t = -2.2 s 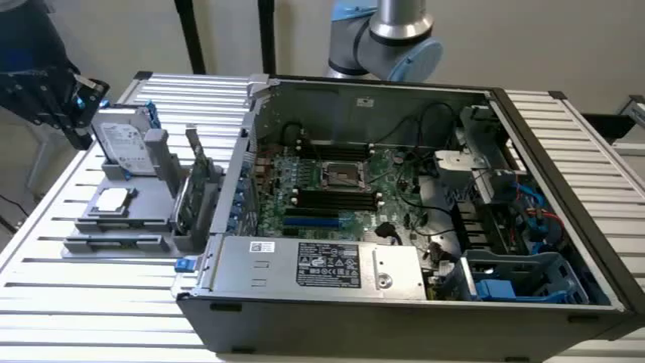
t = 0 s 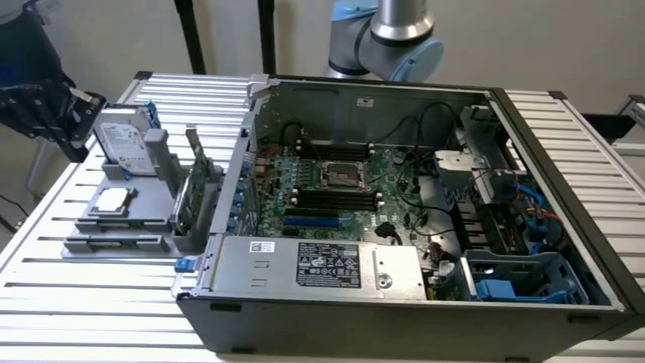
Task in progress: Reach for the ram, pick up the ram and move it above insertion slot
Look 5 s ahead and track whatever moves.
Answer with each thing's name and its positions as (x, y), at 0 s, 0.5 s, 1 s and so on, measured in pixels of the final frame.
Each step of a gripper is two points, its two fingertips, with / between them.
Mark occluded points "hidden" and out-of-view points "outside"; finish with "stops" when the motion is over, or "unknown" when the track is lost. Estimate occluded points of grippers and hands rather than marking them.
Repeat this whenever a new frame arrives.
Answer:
gripper: (83, 157)/(83, 157) (84, 166)/(84, 166) (92, 170)/(92, 170) (92, 172)/(92, 172) stops

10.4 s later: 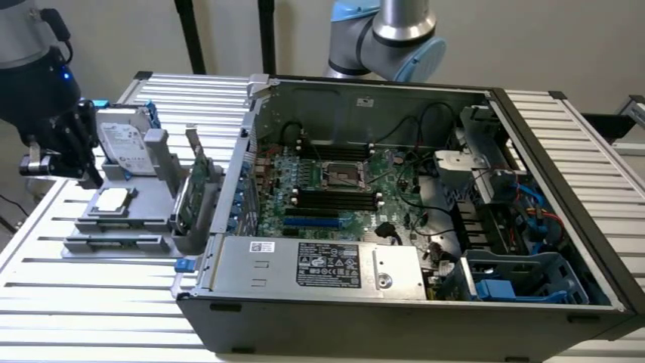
gripper: (95, 187)/(95, 188) (95, 187)/(94, 188) (95, 185)/(93, 190) (98, 180)/(91, 199) (101, 183)/(92, 205) (103, 187)/(95, 209) (105, 192)/(97, 214) (106, 196)/(98, 218) (107, 200)/(98, 222) (108, 205)/(99, 227) (110, 211)/(101, 233)

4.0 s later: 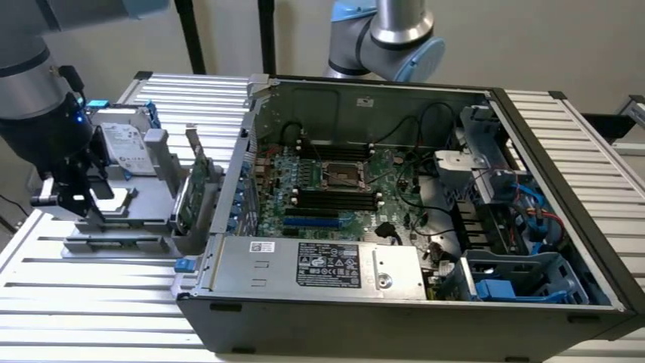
gripper: (107, 200)/(98, 222) (108, 205)/(99, 227) (110, 211)/(101, 233) (111, 216)/(103, 238) (113, 220)/(105, 242) (116, 224)/(108, 246) (118, 227)/(110, 249) (120, 231)/(112, 253) stops

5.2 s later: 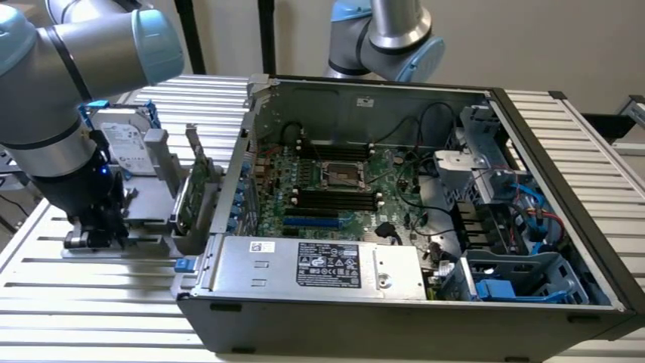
green RAM stick: (115, 242) (115, 242) (115, 242) (115, 242) (115, 242) (115, 242) (113, 240) (109, 234) (105, 228) (101, 219) (98, 210)
gripper: (122, 237)/(116, 253) (120, 242)/(118, 248) (119, 244)/(119, 246) (120, 244)/(119, 246) (120, 244)/(119, 246) (120, 244)/(119, 246) (120, 243)/(119, 246) (117, 240)/(116, 242) (112, 232)/(111, 234) (107, 222)/(106, 224) (104, 212)/(103, 215)

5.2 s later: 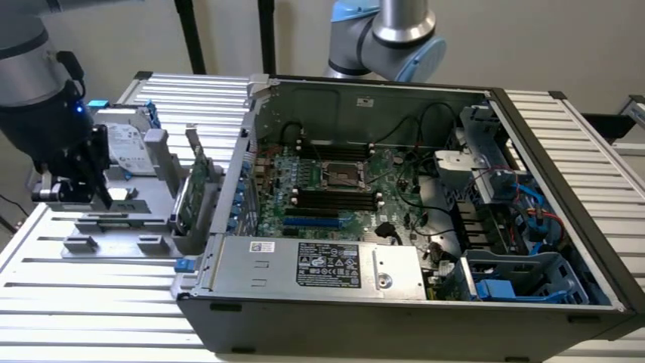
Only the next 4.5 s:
green RAM stick: (99, 206) (105, 195) (113, 182) (121, 169) (130, 157) (139, 145) (161, 143) (182, 140) (204, 138) (226, 137)
gripper: (104, 208)/(103, 211) (111, 197)/(110, 200) (120, 185)/(119, 188) (130, 172)/(129, 175) (141, 158)/(140, 161) (154, 144)/(153, 146) (173, 139)/(172, 141) (193, 138)/(193, 140) (215, 137)/(215, 139) (236, 136)/(236, 139)

